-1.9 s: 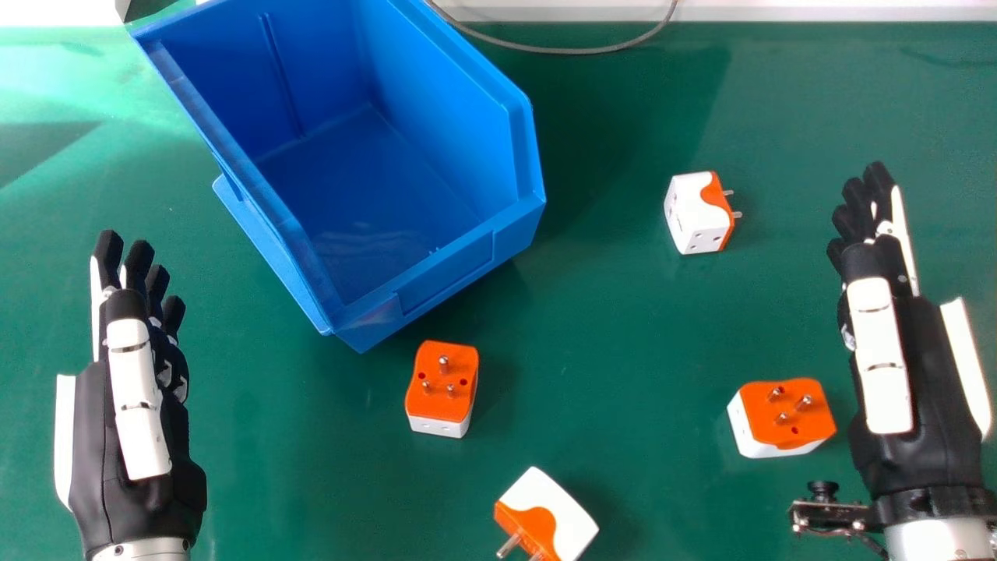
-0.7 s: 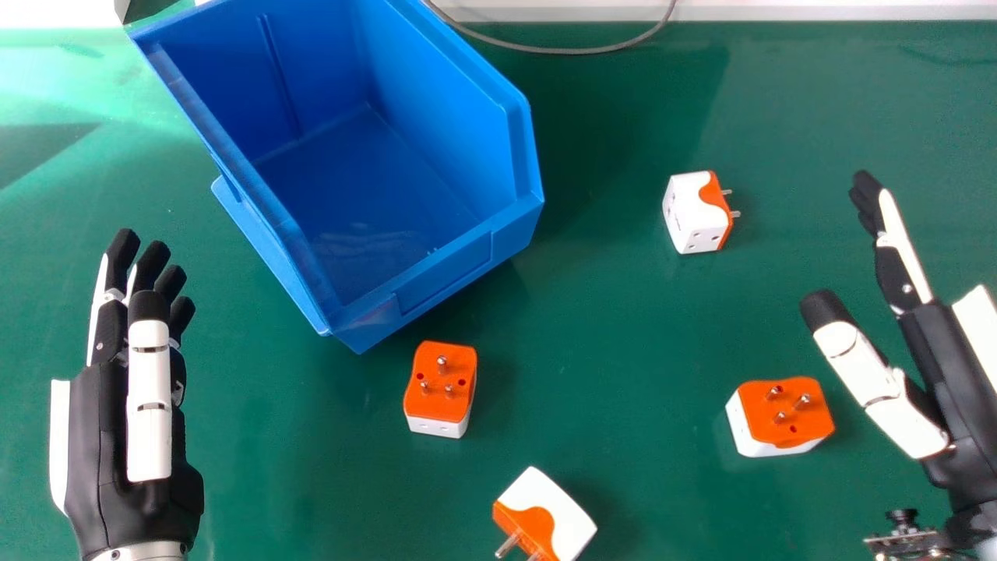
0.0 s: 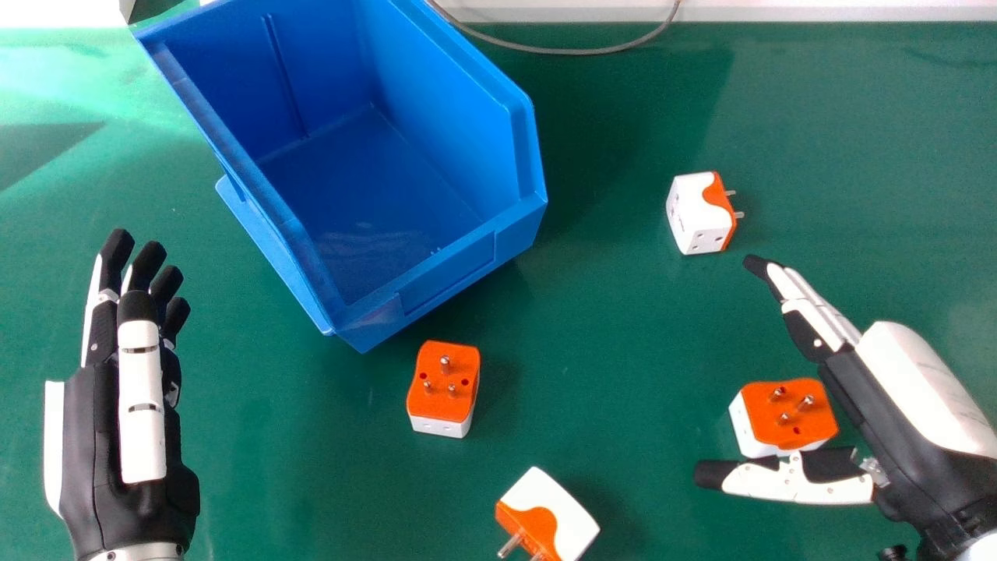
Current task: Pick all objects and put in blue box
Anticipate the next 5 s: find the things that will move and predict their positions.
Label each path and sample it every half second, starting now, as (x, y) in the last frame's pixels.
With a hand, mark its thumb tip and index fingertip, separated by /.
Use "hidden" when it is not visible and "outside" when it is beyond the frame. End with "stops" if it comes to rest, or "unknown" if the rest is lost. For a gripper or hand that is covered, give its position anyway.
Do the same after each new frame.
left robot hand: (135, 298)/(120, 237) (137, 294)/(121, 232) (135, 294)/(119, 234) (128, 296)/(103, 238) (117, 299)/(86, 245) (106, 300)/(79, 244) (103, 297)/(76, 241) (95, 295)/(75, 237) (89, 293)/(75, 235) (89, 284)/(73, 225) (93, 283)/(76, 223)
right robot hand: (703, 474)/(752, 263) (708, 483)/(752, 272) (721, 478)/(752, 276) (748, 474)/(757, 285) (776, 487)/(761, 314) (782, 496)/(761, 333) (784, 479)/(760, 321) (789, 474)/(756, 320) (804, 488)/(759, 337) (826, 510)/(776, 361) (823, 497)/(774, 357)

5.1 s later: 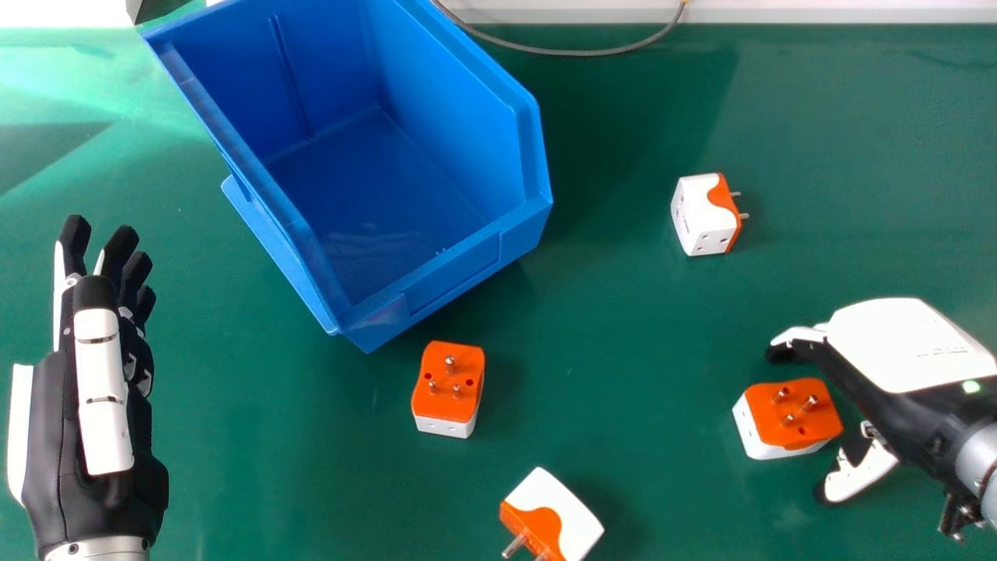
orange and white plug adapter: (782, 418) (782, 418) (786, 419) (787, 418) (787, 417) (788, 417) (795, 406) (812, 380) (801, 350) (785, 338) (785, 338)
left robot hand: (94, 284)/(76, 223) (97, 290)/(81, 231) (94, 283)/(79, 223) (93, 270)/(80, 207) (94, 266)/(83, 201) (98, 270)/(86, 206) (103, 274)/(90, 210) (111, 278)/(97, 214) (116, 279)/(100, 215) stops
right robot hand: (821, 492)/(773, 355) (813, 477)/(768, 344) (814, 470)/(784, 366) (815, 466)/(788, 373) (814, 463)/(789, 372) (813, 460)/(792, 371) (818, 449)/(802, 360) (833, 427)/(822, 333) (823, 405)/(813, 312) (796, 396)/(784, 309) (793, 385)/(787, 301)

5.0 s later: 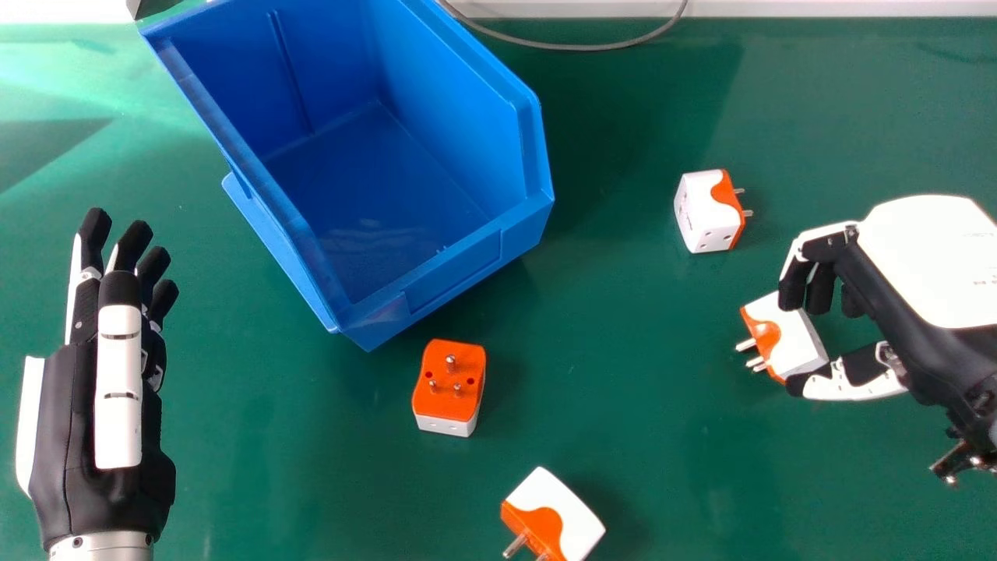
orange and white plug adapter: (785, 338) (785, 338) (785, 338) (785, 338) (785, 338) (785, 338) (785, 338) (780, 336) (768, 337) stops
left robot hand: (120, 279)/(98, 215) (115, 279)/(97, 217) (118, 275)/(98, 213) (120, 273)/(100, 210) (119, 273)/(99, 210) (115, 273)/(97, 211) (102, 274)/(88, 213) (93, 275)/(82, 214) stops
right robot hand: (793, 385)/(787, 301) (795, 393)/(787, 304) (784, 409)/(775, 251) (773, 424)/(760, 219) (759, 432)/(741, 263) (757, 435)/(740, 277) (773, 431)/(751, 282) (785, 422)/(761, 281) (779, 414)/(758, 285) (774, 410)/(761, 295) (776, 404)/(770, 295)

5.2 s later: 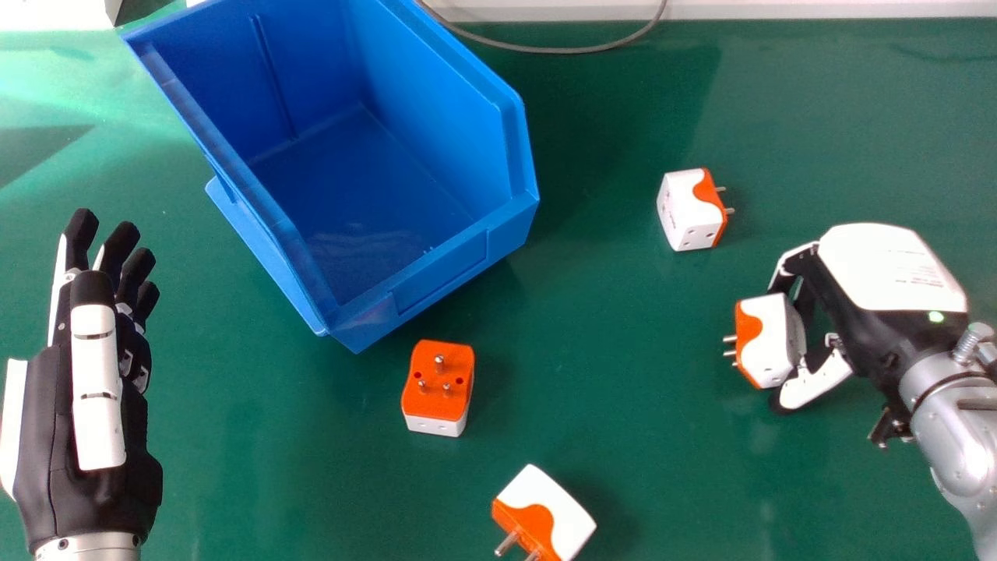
orange and white plug adapter: (768, 340) (769, 336) (769, 332) (763, 328) (713, 312) (650, 288) (573, 272) (501, 252) (449, 219) (398, 186) (357, 161)
left robot hand: (92, 279)/(84, 217) (93, 278)/(84, 216) (94, 277)/(83, 214) (95, 276)/(83, 214) (97, 275)/(85, 214) (106, 274)/(92, 214) (114, 273)/(96, 211) (118, 273)/(99, 209) (122, 273)/(104, 209) stops
right robot hand: (779, 400)/(776, 291) (778, 397)/(778, 287) (778, 393)/(780, 282) (771, 389)/(775, 277) (722, 377)/(724, 257) (662, 355)/(658, 230) (591, 339)/(576, 211) (525, 318)/(499, 190) (477, 284)/(447, 158) (430, 249)/(395, 126) (393, 221)/(354, 103)

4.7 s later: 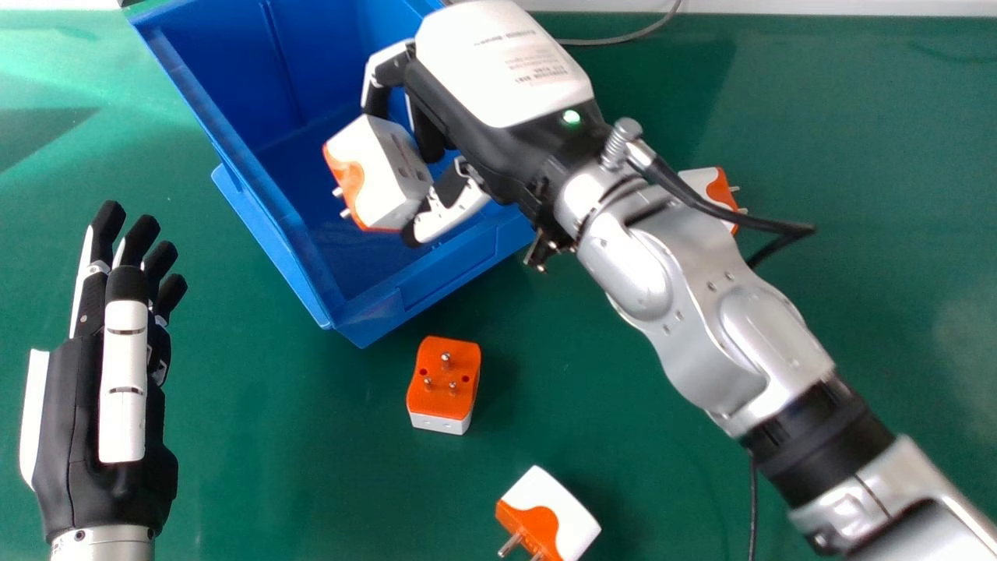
orange and white plug adapter: (377, 173) (344, 153) (338, 175) (345, 191) (356, 205) (365, 215) (365, 224) (367, 221) (374, 204) (382, 181) (399, 178)
right robot hand: (411, 235)/(374, 114) (382, 212)/(341, 95) (379, 228)/(333, 121) (386, 239)/(340, 139) (396, 249)/(350, 154) (403, 257)/(359, 165) (402, 266)/(361, 174) (403, 264)/(363, 172) (410, 254)/(372, 157) (408, 237)/(389, 132) (377, 234)/(389, 129)

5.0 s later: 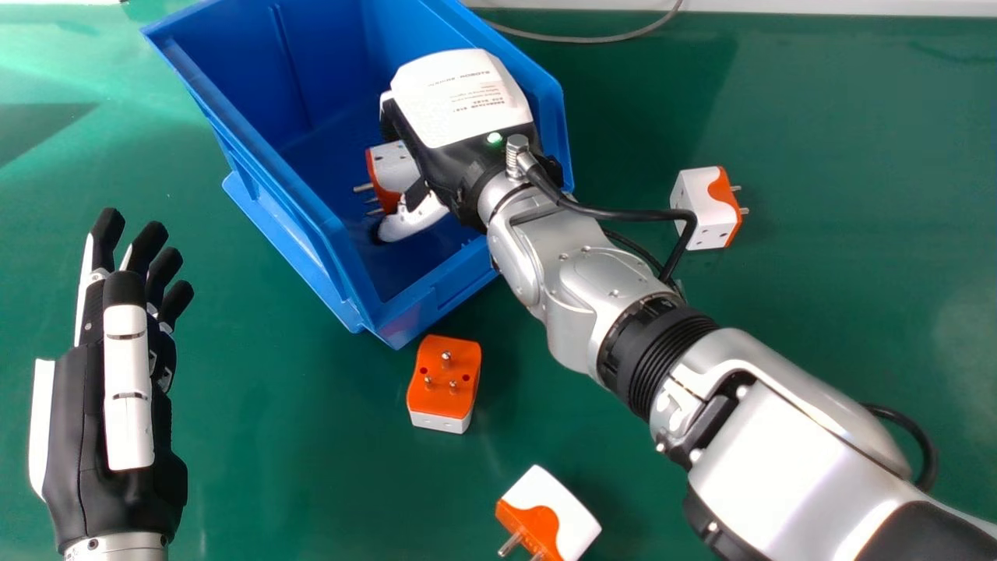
orange and white plug adapter: (399, 178) (405, 193) (411, 209) stops
left robot hand: (125, 279)/(111, 215) (125, 276)/(110, 212) (125, 273)/(109, 209) (134, 267)/(119, 203) (140, 262)/(128, 198) (138, 261)/(124, 198) (142, 267)/(123, 207) (146, 273)/(122, 215) (139, 270)/(120, 210) stops
right robot hand: (377, 234)/(389, 129) (347, 214)/(361, 90) (316, 195)/(333, 50) (332, 180)/(300, 9) (403, 195)/(326, 22) (449, 207)/(389, 28) (520, 222)/(518, 20) (592, 237)/(648, 12) (608, 246)/(690, 62) (612, 224)/(704, 72) (639, 203)/(734, 75)

